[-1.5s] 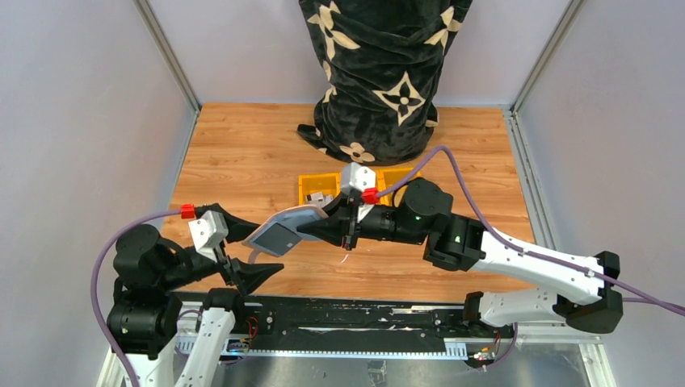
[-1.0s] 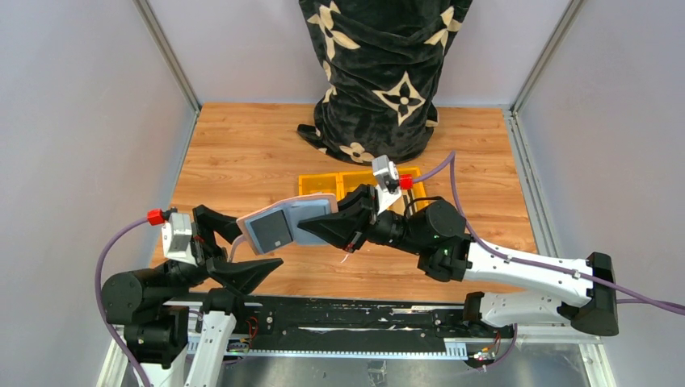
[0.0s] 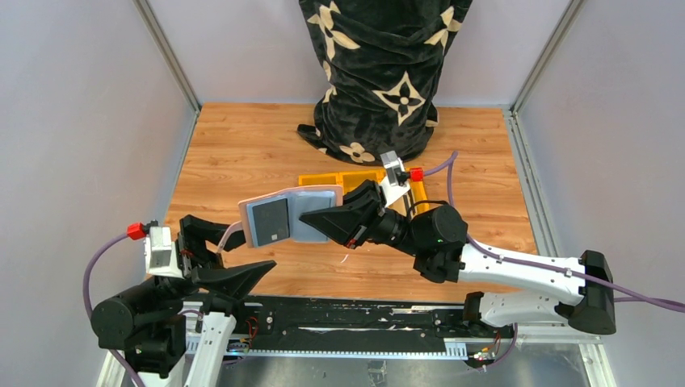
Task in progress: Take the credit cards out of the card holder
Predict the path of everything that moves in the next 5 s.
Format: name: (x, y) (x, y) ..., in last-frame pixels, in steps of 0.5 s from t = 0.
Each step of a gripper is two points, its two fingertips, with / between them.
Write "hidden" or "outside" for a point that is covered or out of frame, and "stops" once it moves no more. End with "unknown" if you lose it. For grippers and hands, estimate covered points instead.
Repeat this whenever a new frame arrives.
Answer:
black credit card: (271, 220) (267, 222) (263, 225) (265, 224) (272, 220) (278, 217) (279, 219) (279, 222) (280, 224) stops
robot's left gripper: (263, 227)/(274, 260) (260, 227)/(263, 235) (258, 215)/(264, 233) (262, 221)/(262, 222) (268, 202)/(269, 203) (277, 215)/(277, 215) (280, 222)/(280, 222) (280, 224)/(280, 224) (282, 223)/(283, 235) (282, 231)/(282, 233) (282, 231)/(282, 232)
robot's right gripper: (301, 215)/(301, 213) (296, 218)/(296, 217) (291, 221)/(291, 220) (297, 222)/(296, 214) (321, 199)/(326, 189) (283, 233)/(285, 223) (292, 232)/(294, 222) (284, 233)/(283, 226) (285, 229)/(285, 229) (291, 230)/(289, 227) (295, 228)/(295, 228)

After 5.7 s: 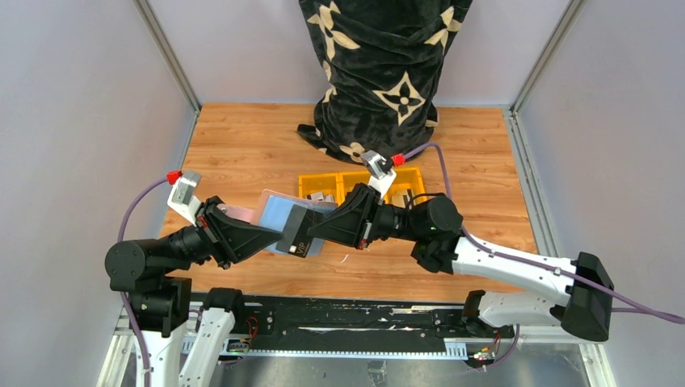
pink and blue card holder: (292, 223) (290, 216) (290, 224) (289, 234) (290, 240) (289, 244) (290, 246) (290, 248) (291, 250) stops
black credit card: (300, 231) (361, 193) (365, 193) (361, 204) stops
robot's left gripper: (281, 231)/(281, 232) (280, 224)/(280, 225) (279, 233)/(279, 235) (276, 243)/(277, 244) (275, 248)/(275, 250) (274, 250)/(274, 252) stops
robot's right gripper: (308, 233)/(308, 233) (367, 191)/(367, 191) (370, 188)/(370, 188) (354, 198)/(354, 198) (348, 178)/(363, 176) (343, 235)/(344, 211) (325, 262)/(321, 244) (321, 252)/(318, 243) (323, 266)/(318, 253) (324, 280)/(321, 276) (321, 267)/(319, 261)

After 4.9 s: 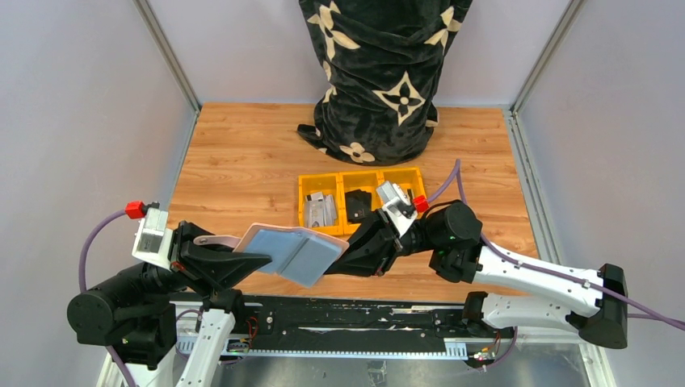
pink and blue card holder: (291, 253) (291, 254) (277, 265) (275, 271) (271, 281) (274, 281) (275, 282) (274, 283) (274, 284) (275, 284) (278, 268)
robot's left gripper: (270, 253)/(270, 255) (270, 251)/(271, 253) (270, 253)/(270, 255) (267, 260)/(268, 262) (257, 268)/(258, 270) (263, 271)/(264, 273) (266, 275)/(266, 277) (266, 277)/(267, 279) (265, 278)/(266, 281) (264, 280)/(265, 282) (266, 267)/(267, 271)
robot's right gripper: (322, 273)/(321, 269) (317, 273)/(311, 249) (293, 293)/(293, 290) (286, 295)/(288, 268) (306, 289)/(311, 250) (303, 304)/(306, 257) (306, 313)/(304, 282) (310, 301)/(309, 292) (304, 295)/(304, 290) (303, 282)/(305, 266) (284, 275)/(284, 274)

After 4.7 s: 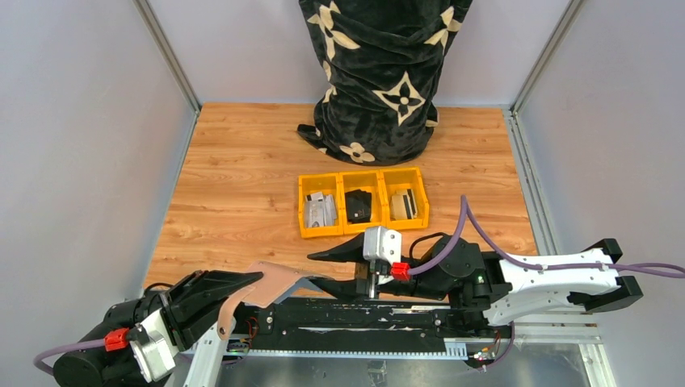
pink and blue card holder: (276, 284) (279, 254) (269, 237) (256, 231) (270, 234) (281, 254) (278, 257) (274, 254) (274, 249) stops
robot's left gripper: (263, 278)/(264, 280) (260, 236)/(278, 288) (260, 222)/(281, 263) (250, 210)/(272, 237) (243, 215)/(263, 237) (250, 217)/(269, 248) (273, 235)/(277, 257) (270, 239)/(272, 256) (274, 240)/(274, 246) (274, 243)/(274, 246) (276, 249)/(276, 250)
robot's right gripper: (300, 283)/(303, 260) (282, 250)/(283, 249) (270, 228)/(270, 228) (261, 228)/(261, 227) (285, 233)/(286, 232) (292, 256)/(293, 255) (300, 273)/(300, 273) (296, 271)/(296, 270) (295, 266)/(295, 265) stops

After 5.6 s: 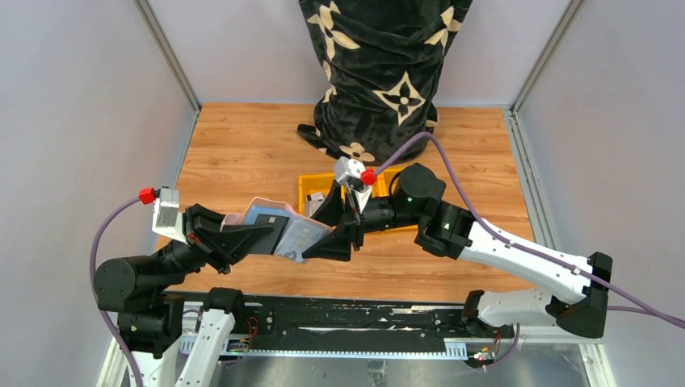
pink and blue card holder: (283, 230) (276, 228) (275, 232) (277, 241) (276, 246) (273, 246) (275, 245) (279, 248) (280, 250) (282, 250) (286, 246)
black credit card with chip: (267, 234) (264, 234) (262, 241) (267, 249) (266, 253) (263, 252) (264, 251) (270, 254) (272, 257) (272, 256) (274, 252)
robot's left gripper: (271, 224)/(272, 225) (267, 223)/(271, 238) (264, 221)/(269, 236) (266, 227)/(269, 237) (270, 241)/(274, 257) (263, 238)/(271, 254) (271, 251)/(275, 264) (270, 245)/(273, 256) (274, 241)/(275, 248) (276, 248)/(277, 258) (277, 245)/(278, 248)
robot's right gripper: (300, 254)/(297, 232) (297, 239)/(297, 238) (297, 243)/(297, 242) (302, 247)/(302, 246) (301, 250)/(300, 249) (301, 251)/(301, 251) (300, 249)/(300, 248) (307, 251)/(307, 250) (307, 253)/(307, 252) (308, 253)/(308, 253) (316, 252)/(313, 233)

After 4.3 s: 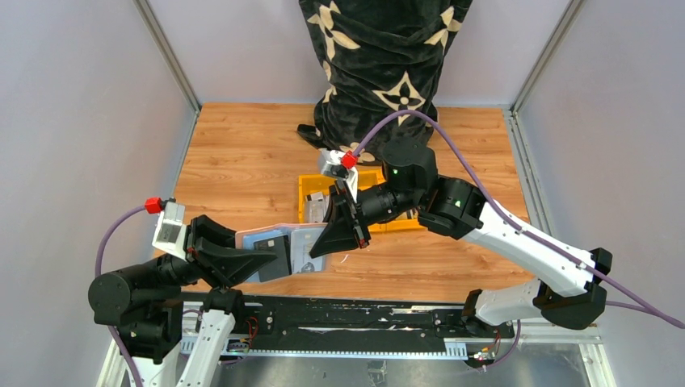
pink and blue card holder: (280, 251) (284, 248) (286, 242) (282, 227) stops
black credit card with chip: (272, 258) (273, 254) (273, 247) (270, 232) (268, 234) (267, 233) (270, 233) (278, 233) (283, 235) (286, 234) (292, 231)
robot's left gripper: (275, 244)/(276, 253) (277, 249)/(277, 252) (277, 233)/(278, 235) (272, 221)/(273, 222) (271, 222)/(272, 223) (270, 221)/(271, 223) (270, 222)/(271, 224) (274, 233)/(275, 238) stops
robot's right gripper: (308, 253)/(308, 253) (310, 253)/(310, 252) (334, 232)/(334, 208) (300, 238)/(298, 224) (293, 241)/(288, 229) (281, 244)/(277, 238) (276, 238)/(276, 238) (289, 238)/(289, 238) (295, 240)/(293, 237) (301, 240)/(301, 240) (296, 240)/(294, 237)

